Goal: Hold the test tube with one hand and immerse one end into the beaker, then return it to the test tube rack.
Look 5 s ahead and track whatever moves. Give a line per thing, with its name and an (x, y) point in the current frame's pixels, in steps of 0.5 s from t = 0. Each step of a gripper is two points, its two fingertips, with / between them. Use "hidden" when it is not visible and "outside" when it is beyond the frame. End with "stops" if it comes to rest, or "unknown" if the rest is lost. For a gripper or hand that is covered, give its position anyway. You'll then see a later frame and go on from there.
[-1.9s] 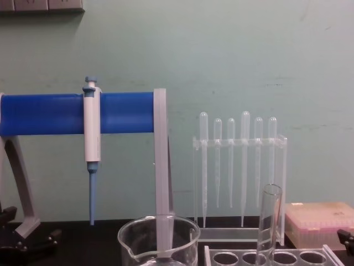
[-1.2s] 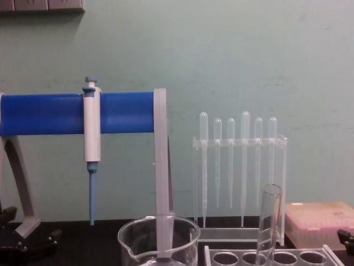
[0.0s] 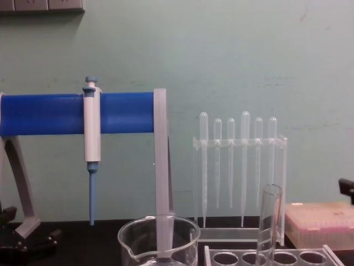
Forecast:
glass test tube: (265, 250) (265, 250) (265, 250) (265, 250) (265, 250) (265, 250) (265, 250) (269, 248) (270, 247) (276, 212) (279, 185)
right gripper: (342, 186)/(353, 219) outside (332, 216)/(322, 265) (295, 217)/(281, 265) (275, 212)/(257, 258) (264, 206)/(245, 249) (262, 209)/(247, 242) (261, 216)/(254, 231) (261, 216)/(256, 231) (266, 178)/(261, 189) (269, 149)/(264, 159)

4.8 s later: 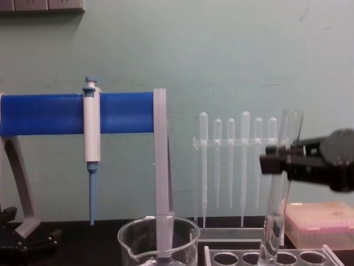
glass test tube: (279, 191) (279, 177) (279, 164) (279, 151) stops
right gripper: (269, 155)/(264, 165) (268, 141)/(263, 151) (268, 128)/(263, 137) (268, 115)/(263, 122) stops

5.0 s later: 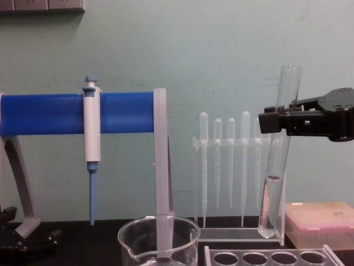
glass test tube: (279, 152) (279, 152) (279, 152) (279, 152) (279, 152) (278, 150) (256, 129) (200, 126) (171, 172) (167, 212) (169, 227)
right gripper: (268, 116)/(263, 124) (268, 116)/(263, 124) (268, 116)/(263, 124) (268, 116)/(263, 124) (268, 116)/(263, 124) (267, 114)/(262, 122) (246, 92)/(241, 98) (191, 90)/(185, 95) (161, 138)/(153, 144) (157, 181)/(149, 190) (158, 198)/(150, 208)

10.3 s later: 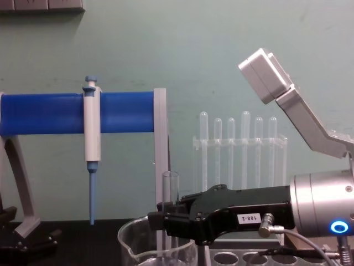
glass test tube: (170, 238) (170, 238) (171, 232) (173, 196) (188, 139) (240, 120) (288, 160) (280, 183) (273, 193) (269, 205) (267, 218)
right gripper: (160, 211)/(152, 221) (160, 211)/(152, 221) (160, 203)/(152, 213) (165, 157)/(156, 165) (179, 106)/(172, 111) (230, 85)/(223, 92) (275, 123)/(271, 132) (269, 147)/(264, 157) (263, 158)/(258, 168) (259, 171)/(254, 182) (258, 186)/(252, 197)

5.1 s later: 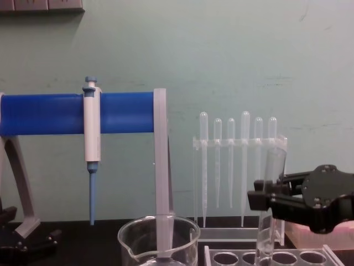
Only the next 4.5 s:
glass test tube: (267, 221) (269, 236) (269, 241) (268, 251) stops
right gripper: (257, 188)/(252, 201) (259, 206)/(253, 218) (259, 208)/(252, 223) (260, 198)/(246, 225) (268, 174)/(253, 208) (303, 180)/(325, 203) (318, 205)/(353, 228) (315, 213)/(353, 238) stops

